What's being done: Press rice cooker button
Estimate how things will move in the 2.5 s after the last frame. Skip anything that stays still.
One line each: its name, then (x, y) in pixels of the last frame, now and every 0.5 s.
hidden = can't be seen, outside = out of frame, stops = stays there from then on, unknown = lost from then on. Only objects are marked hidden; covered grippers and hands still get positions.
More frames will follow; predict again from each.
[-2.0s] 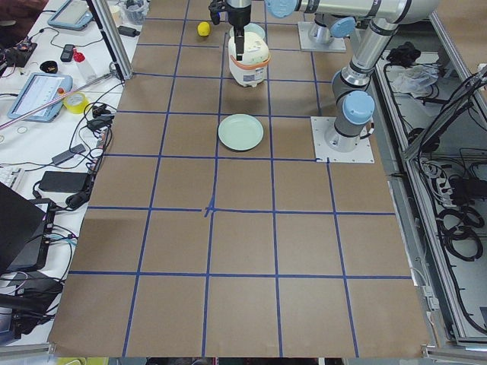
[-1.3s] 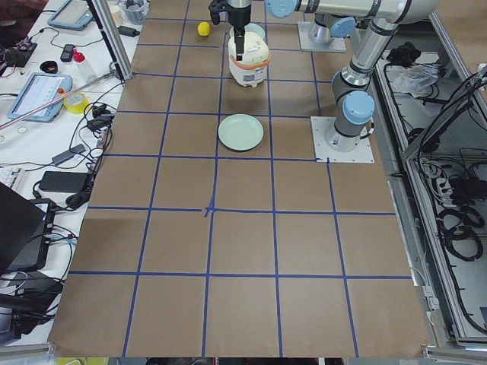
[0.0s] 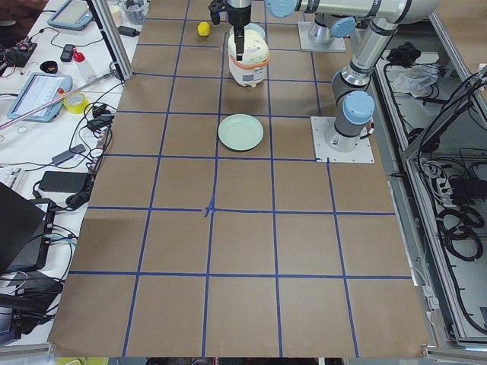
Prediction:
white rice cooker lid: (250, 46) (255, 35) stops

